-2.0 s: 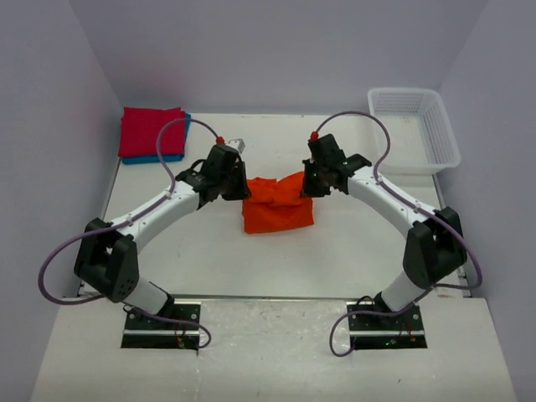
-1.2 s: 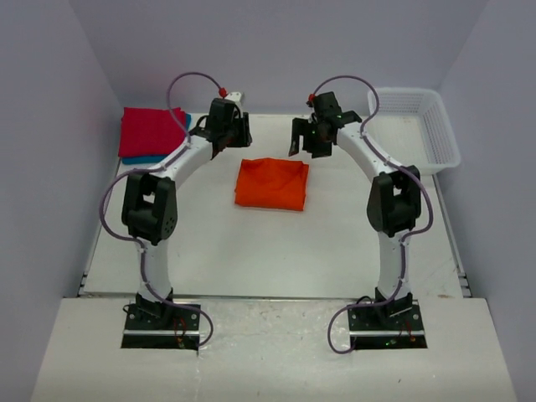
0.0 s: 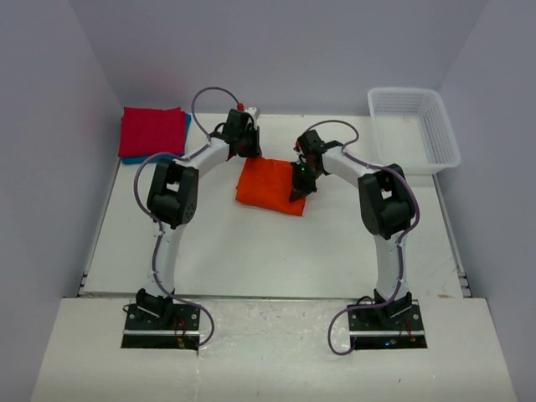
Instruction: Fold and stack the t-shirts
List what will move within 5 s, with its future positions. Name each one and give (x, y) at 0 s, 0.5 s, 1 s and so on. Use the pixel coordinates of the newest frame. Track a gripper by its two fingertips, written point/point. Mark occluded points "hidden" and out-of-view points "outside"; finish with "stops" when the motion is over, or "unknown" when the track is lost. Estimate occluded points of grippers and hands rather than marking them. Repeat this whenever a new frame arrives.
orange t-shirt: (273, 185) (280, 195) (285, 201) (285, 201) (285, 201) (284, 204) (280, 210) (277, 214) stops
robot's left gripper: (262, 153)/(262, 153) (248, 154)/(248, 154) (249, 142)/(249, 142) (263, 183)/(263, 183) (258, 198)/(258, 198) (255, 209)/(255, 209) (247, 224)/(247, 224) (254, 217)/(254, 217) (268, 185)/(269, 185) (265, 186)/(265, 186) (258, 185)/(259, 185)
robot's right gripper: (291, 200)/(291, 200) (297, 213)/(297, 213) (301, 210)/(301, 210) (293, 180)/(293, 180) (311, 190)/(311, 190) (314, 195)/(314, 195) (317, 197)/(317, 197) (317, 193)/(321, 193) (305, 197)/(305, 197) (303, 207)/(309, 208) (307, 212)/(307, 212)

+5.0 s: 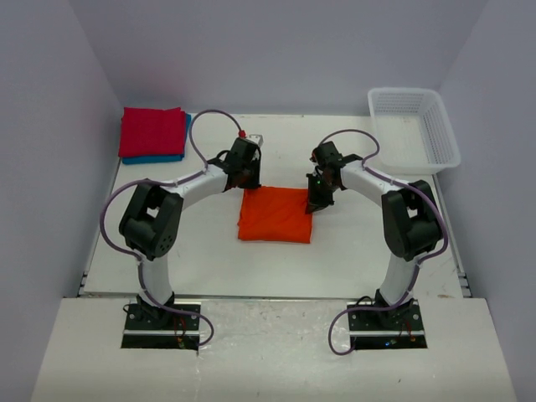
robot's left gripper: (258, 184)/(259, 184) (255, 187)/(256, 187) (254, 189)/(255, 189) (238, 171)/(245, 171) (228, 208)/(238, 207) (239, 217)/(252, 214) (243, 223)/(256, 220) (250, 219)/(262, 215) (259, 218)/(269, 215) (262, 218)/(265, 217) (262, 209)/(262, 209)
robot's right gripper: (307, 212)/(307, 212) (309, 214)/(309, 214) (313, 219)/(313, 219) (317, 213)/(318, 213) (314, 206)/(316, 206) (288, 214)/(288, 214) (287, 216)/(287, 216) (287, 216)/(287, 216) (286, 217)/(286, 217) (286, 217)/(286, 217) (287, 212)/(287, 212)

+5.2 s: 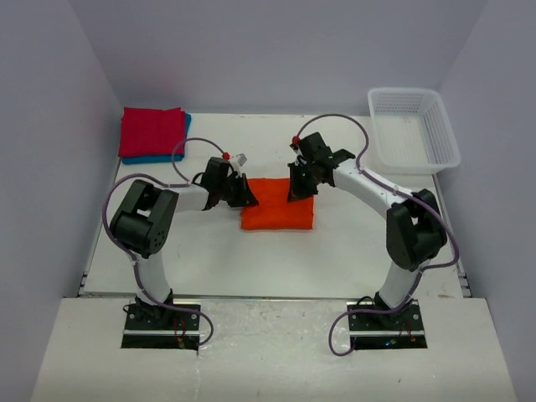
orange t-shirt: (278, 203) (250, 173) (227, 154) (203, 135) (184, 120) (178, 114) (170, 116) (163, 120) (157, 123) (152, 125) (149, 126)
robot's left gripper: (257, 203)/(257, 203) (231, 166)/(231, 166) (211, 146)/(211, 146) (186, 123)/(186, 123) (173, 111)/(173, 111) (167, 104)/(167, 104) (157, 105)/(157, 105) (157, 116)/(157, 116) (145, 123)/(145, 123) (135, 125)/(137, 125) (118, 124)/(138, 119)
robot's right gripper: (288, 200)/(288, 200) (282, 220)/(282, 220) (290, 244)/(290, 244) (287, 243)/(287, 243) (289, 244)/(289, 244) (289, 244)/(289, 244) (290, 243)/(290, 243) (291, 242)/(291, 242) (291, 245)/(291, 245) (288, 248)/(288, 248) (286, 250)/(286, 250)

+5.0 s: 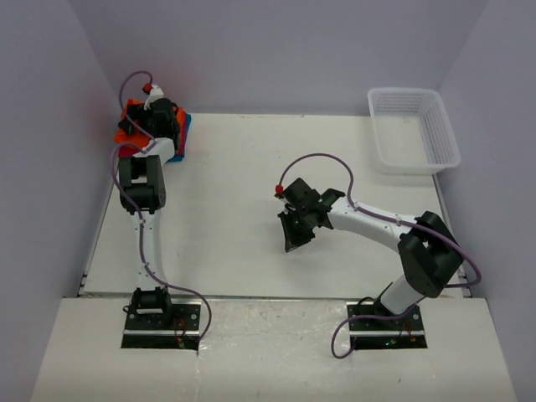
robot's left gripper: (119, 124)/(138, 119) (122, 97)/(145, 88) (161, 93)/(161, 93) (151, 113)/(151, 113) (143, 120)/(143, 120) (139, 128)/(139, 128) (134, 126)/(134, 126) (125, 124)/(125, 124) (127, 133)/(127, 133) (122, 121)/(122, 121) (125, 115)/(129, 113)

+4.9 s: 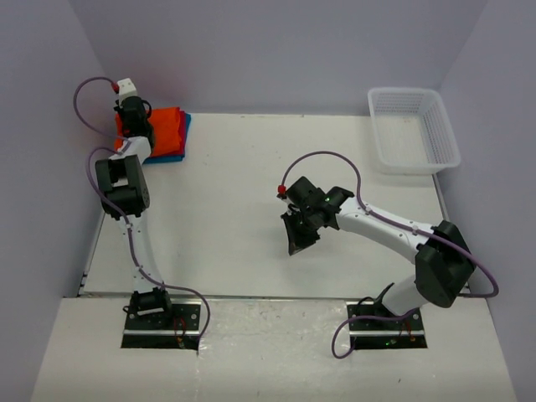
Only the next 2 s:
robot's left gripper: (124, 113)/(126, 112) (124, 118)/(136, 113) (123, 108)/(140, 103) (136, 64)/(159, 60) (168, 85)/(197, 81)
robot's right gripper: (290, 253)/(290, 253) (291, 255)/(291, 255) (292, 258)/(292, 258) (288, 248)/(288, 248) (265, 223)/(277, 218)

